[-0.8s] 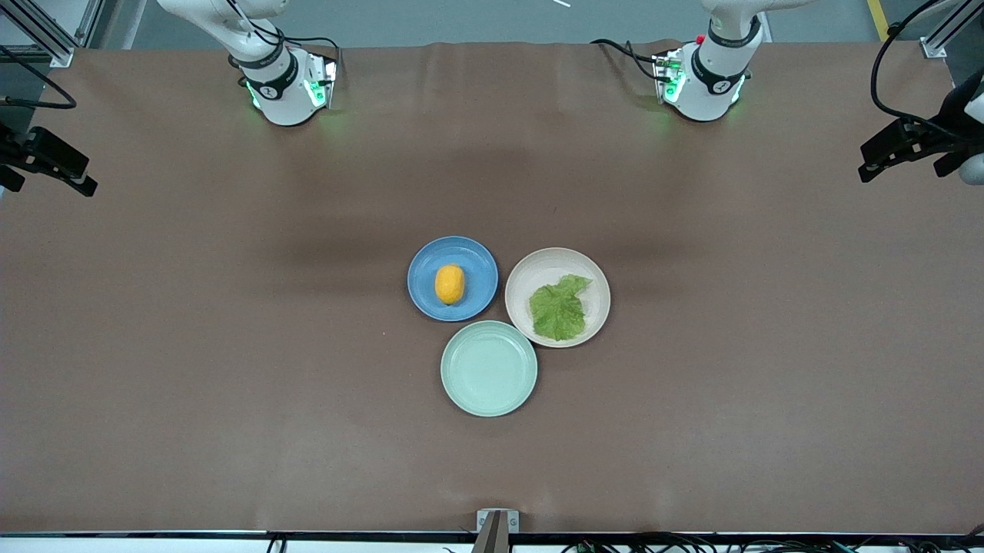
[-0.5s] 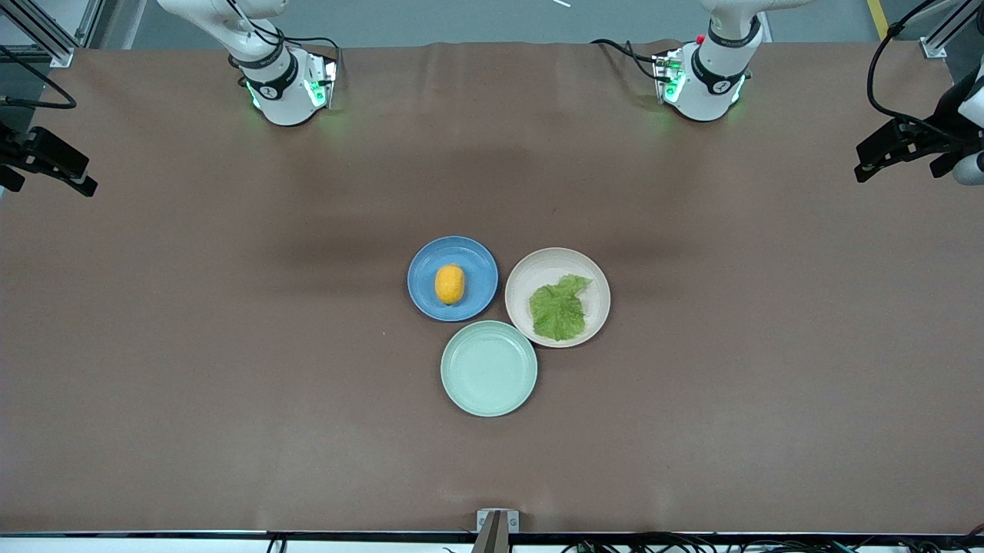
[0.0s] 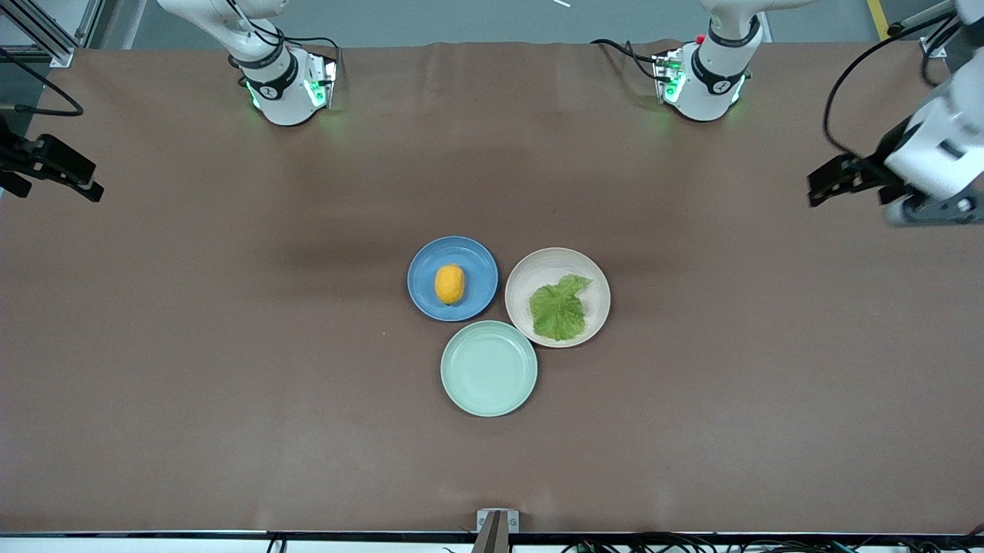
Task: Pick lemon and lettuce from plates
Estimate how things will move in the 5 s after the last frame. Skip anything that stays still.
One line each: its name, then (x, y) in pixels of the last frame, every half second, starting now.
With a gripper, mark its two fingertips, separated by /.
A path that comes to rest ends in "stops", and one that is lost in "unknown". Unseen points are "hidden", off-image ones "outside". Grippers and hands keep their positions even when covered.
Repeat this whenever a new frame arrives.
yellow lemon: (449, 284) (449, 284) (449, 284) (449, 284) (449, 284) (449, 284) (449, 284) (390, 267) (308, 244) (207, 254) (194, 273)
green lettuce leaf: (560, 309) (560, 309) (560, 309) (560, 309) (560, 309) (562, 309) (581, 315) (636, 321) (701, 326) (718, 336) (718, 336)
robot's left gripper: (814, 202)/(878, 199) (684, 279)/(730, 259) (586, 303)/(609, 268) (571, 308)/(579, 277) (570, 311)/(574, 285) (576, 306)/(577, 300) (587, 314)/(588, 312) (672, 316)/(673, 314) (737, 329)/(737, 327) (738, 345)/(749, 327) (768, 325)/(808, 295)
robot's right gripper: (33, 192)/(99, 196) (103, 225)/(167, 222) (247, 247)/(301, 237) (370, 260)/(415, 255) (414, 274)/(455, 275) (435, 277)/(474, 277) (440, 280)/(465, 280) (437, 278)/(463, 277) (316, 230)/(348, 231) (196, 239)/(226, 236) (185, 262)/(211, 259)

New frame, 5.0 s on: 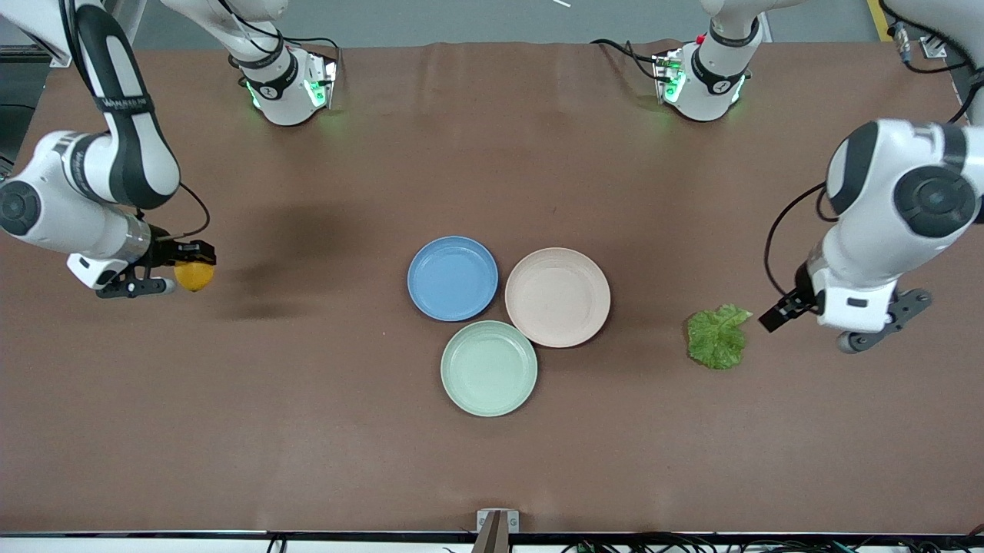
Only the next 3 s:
yellow lemon: (194, 273) (215, 289) (222, 298) stops
robot's left gripper: (771, 323)/(813, 293) (826, 261)/(888, 241) (854, 206)/(923, 195) (831, 157)/(897, 152) (819, 165)/(885, 160) (816, 177)/(881, 172) (819, 179)/(885, 174)
robot's right gripper: (186, 263)/(212, 260) (206, 281)/(230, 278) (215, 291)/(239, 289) (197, 296)/(235, 292) (118, 247)/(165, 244) (83, 217)/(137, 216) (101, 209)/(159, 211)

